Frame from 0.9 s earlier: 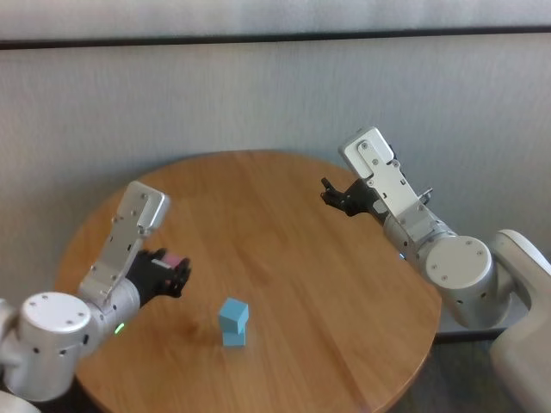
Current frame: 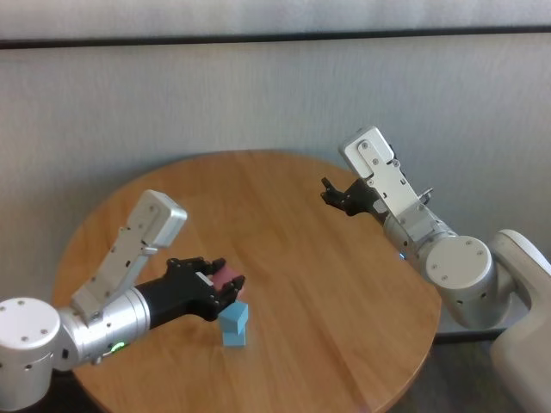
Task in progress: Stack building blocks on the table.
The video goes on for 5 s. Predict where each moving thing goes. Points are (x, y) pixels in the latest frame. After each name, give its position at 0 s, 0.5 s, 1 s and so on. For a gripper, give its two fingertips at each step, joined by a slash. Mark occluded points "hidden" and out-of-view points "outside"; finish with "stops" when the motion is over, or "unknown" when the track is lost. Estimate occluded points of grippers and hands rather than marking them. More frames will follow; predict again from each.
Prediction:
pink block: (226, 281) (225, 286) (225, 289) (229, 293) (231, 292) (230, 292) (231, 293) (232, 295) (234, 297) stops
robot's left gripper: (221, 259)/(237, 272) (229, 266)/(243, 281) (229, 270)/(243, 285) (234, 274)/(247, 289) (235, 273)/(248, 288) (234, 273)/(247, 288) (236, 274)/(249, 290) (237, 277)/(250, 292) (237, 275)/(254, 295) (237, 268)/(263, 301) (232, 244)/(267, 279)

